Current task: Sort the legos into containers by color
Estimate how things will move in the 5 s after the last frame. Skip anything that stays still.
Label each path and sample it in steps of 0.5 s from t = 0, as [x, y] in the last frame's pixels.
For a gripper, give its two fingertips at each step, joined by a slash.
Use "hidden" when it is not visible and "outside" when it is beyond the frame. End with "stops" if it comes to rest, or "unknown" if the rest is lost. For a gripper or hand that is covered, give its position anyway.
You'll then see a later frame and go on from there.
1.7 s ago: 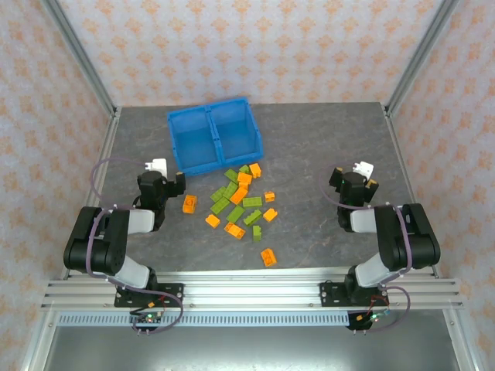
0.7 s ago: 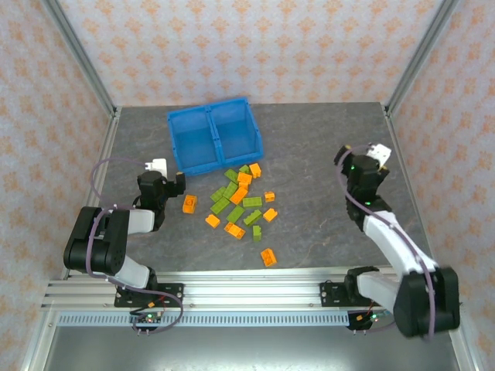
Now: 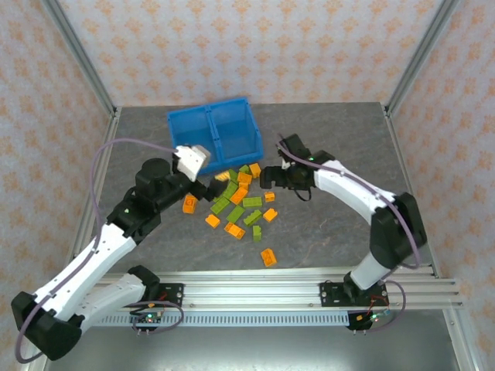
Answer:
orange square brick: [255, 170] [255, 170] [255, 170] hidden hidden hidden [231, 141] stops
robot's left gripper: [201, 152]/[226, 172] [210, 194]/[220, 227] [213, 202]/[220, 235] [213, 201]/[220, 233] [208, 194]/[218, 226] [200, 187]/[215, 218] [201, 188]/[216, 218] [203, 189]/[217, 220] [211, 194]/[222, 226] [211, 194]/[222, 226] [194, 184]/[212, 214]
robot's right gripper: [266, 182]/[292, 183] [253, 170]/[269, 170] [250, 170]/[264, 169] [252, 173]/[261, 173] [245, 152]/[252, 151] [230, 123]/[238, 123] [227, 134]/[238, 134] [250, 153]/[265, 152] [261, 198]/[279, 196] [267, 197]/[275, 196] [244, 153]/[253, 152]

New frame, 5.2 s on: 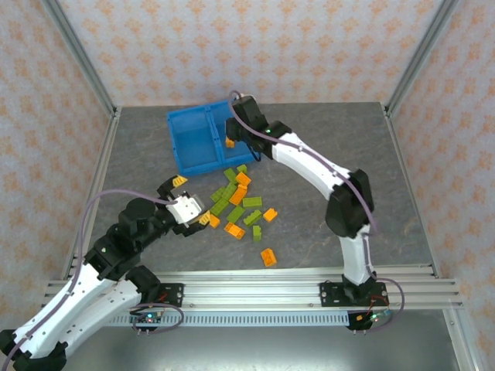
orange rounded brick: hidden hidden [189, 204] [189, 204] [190, 205] [200, 181] [228, 117] hidden hidden [240, 137] [240, 137]
robot's left gripper: [188, 181]/[208, 210] [178, 177]/[201, 203] [175, 175]/[201, 197] [165, 187]/[193, 187] [183, 204]/[198, 202] [193, 185]/[202, 184] [228, 113]/[238, 113] [234, 131]/[245, 131] [229, 131]/[243, 131] [246, 216]/[261, 217] [249, 231]/[262, 232]
robot's right gripper: [232, 126]/[240, 126] [231, 141]/[241, 141] [233, 142]/[246, 142] [238, 177]/[258, 171] [237, 190]/[257, 185] [237, 185]/[259, 183] [242, 174]/[265, 173] [245, 173]/[269, 173] [256, 168]/[282, 169] [291, 168]/[318, 175] [296, 173]/[324, 179]

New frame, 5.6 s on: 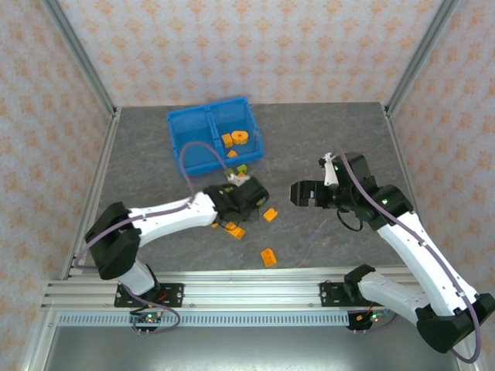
green long brick: hidden [250, 214] [250, 214] [250, 214] hidden hidden hidden hidden hidden [193, 149] hidden
robot's left gripper: [244, 210]/[250, 210] [200, 140]/[206, 138] [190, 141]/[199, 137] [198, 137]/[211, 132] [234, 202]/[248, 212] [240, 209]/[254, 223] [246, 212]/[252, 218] [209, 164]/[218, 166] [190, 144]/[199, 141] [189, 140]/[203, 136] [203, 170]/[225, 193]
robot's right gripper: [294, 192]/[321, 192] [288, 191]/[313, 192] [288, 192]/[313, 193] [285, 189]/[310, 191] [289, 202]/[313, 204] [292, 203]/[317, 205] [293, 202]/[318, 204] [291, 200]/[315, 203] [291, 199]/[315, 203] [289, 199]/[313, 203] [263, 244]/[288, 240]

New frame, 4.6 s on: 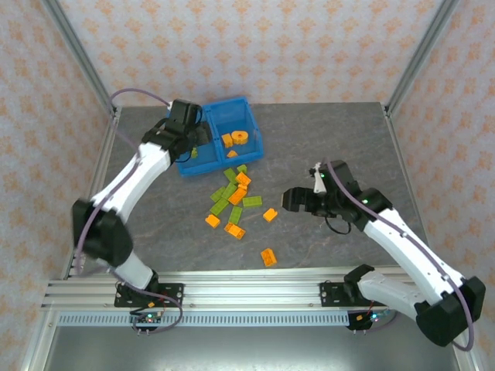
orange curved brick: [268, 257] [269, 257] [271, 257] hidden hidden hidden [240, 148] stops
robot's left gripper: [190, 135]/[205, 132] [208, 193]/[221, 222] [217, 230]/[216, 262] [215, 218]/[218, 251] [197, 193]/[213, 222] [194, 190]/[211, 218] [195, 191]/[212, 219] [211, 203]/[219, 235] stops
robot's right gripper: [286, 201]/[309, 205] [262, 252]/[288, 247] [265, 258]/[280, 255] [262, 238]/[271, 236] [240, 139]/[248, 139] [230, 137]/[240, 137] [241, 146]/[255, 147] [269, 205]/[288, 209] [261, 213]/[280, 217] [269, 216]/[278, 218] [267, 208]/[275, 210]

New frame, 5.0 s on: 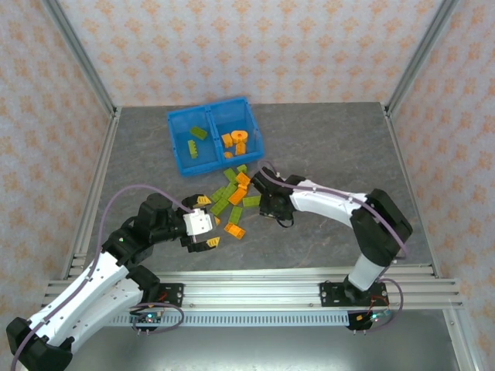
green long brick: [252, 202] [252, 202] [252, 202] [252, 202] [252, 202] [252, 202] hidden hidden hidden hidden [203, 152]
robot's left gripper: [211, 204]/[218, 236] [202, 195]/[217, 224] [191, 185]/[213, 209] [189, 184]/[213, 205] [230, 191]/[245, 214] [253, 190]/[266, 209] [250, 202]/[255, 212] [249, 188]/[253, 195] [201, 130]/[210, 131] [193, 140]/[206, 139] [200, 144]/[215, 149]
robot's right gripper: [267, 211]/[275, 212] [243, 137]/[252, 138] [230, 131]/[239, 131] [231, 137]/[244, 138] [274, 183]/[295, 180] [288, 206]/[313, 204] [288, 206]/[312, 205] [285, 207]/[309, 207] [283, 204]/[307, 204] stops

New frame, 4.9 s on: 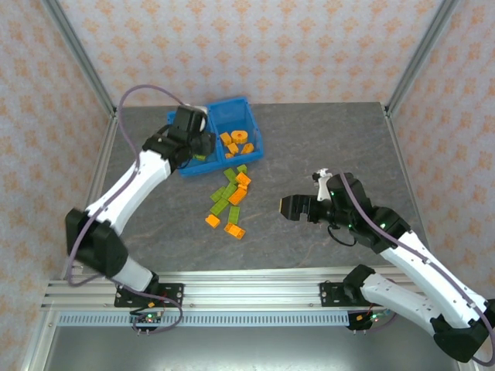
green long brick: [220, 206] hidden hidden hidden hidden hidden hidden hidden [195, 138] stops
robot's left gripper: [194, 138]/[209, 140] [208, 203]/[220, 213] [212, 208]/[223, 217] [215, 209]/[223, 215] [205, 164]/[214, 169] [193, 138]/[203, 138] [195, 135]/[207, 133] [225, 184]/[238, 187] [227, 215]/[244, 220] [230, 213]/[239, 216] [228, 208]/[237, 210]

